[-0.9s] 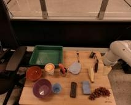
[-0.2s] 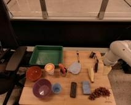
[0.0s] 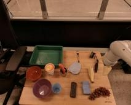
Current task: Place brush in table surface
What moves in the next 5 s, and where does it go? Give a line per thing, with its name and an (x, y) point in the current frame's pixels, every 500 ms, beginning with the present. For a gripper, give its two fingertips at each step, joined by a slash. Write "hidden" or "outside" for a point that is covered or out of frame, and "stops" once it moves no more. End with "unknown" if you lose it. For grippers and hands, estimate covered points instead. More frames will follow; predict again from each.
robot's right gripper: (103, 75)/(99, 61) (103, 75)/(99, 61) (103, 75)/(99, 61) (103, 75)/(99, 61) (100, 66)/(102, 54) (99, 63)/(107, 55) (98, 62)/(107, 56) (99, 60)/(109, 55) (95, 61)/(105, 56) (92, 64)/(101, 58) (92, 65)/(100, 60)

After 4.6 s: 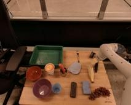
dish brush with black handle: (95, 61) (96, 61) (96, 61) (96, 63) (96, 61) (96, 60) (95, 58) (95, 59) (93, 63) (93, 65) (93, 66)
robot's right gripper: (92, 64)/(101, 59) (92, 65)/(100, 61) (95, 64)/(98, 63) (97, 63)/(97, 63) (97, 62)/(98, 62) (98, 58)/(99, 57) (98, 55)/(98, 55) (96, 59)/(96, 59) (94, 63)/(95, 62) (93, 66)/(95, 64) (91, 68)/(97, 63)

